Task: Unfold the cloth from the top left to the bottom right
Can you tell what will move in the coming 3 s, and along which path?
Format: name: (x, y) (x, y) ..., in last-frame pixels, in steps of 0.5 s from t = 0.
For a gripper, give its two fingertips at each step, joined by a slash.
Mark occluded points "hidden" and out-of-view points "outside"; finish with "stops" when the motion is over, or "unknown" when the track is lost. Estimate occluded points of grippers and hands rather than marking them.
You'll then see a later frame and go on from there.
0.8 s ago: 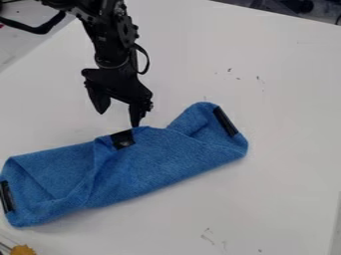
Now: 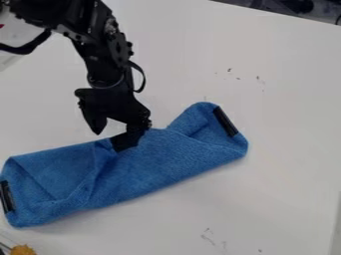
blue cloth: (124, 166) (123, 166) (123, 167) (124, 168) (126, 175) (128, 181) (129, 185)
black robot gripper: (97, 134)/(129, 145) (105, 138)/(128, 146) (112, 142)/(127, 146) (120, 153)/(128, 154) (130, 190)/(139, 190) (140, 226)/(150, 226) (147, 249)/(157, 248)

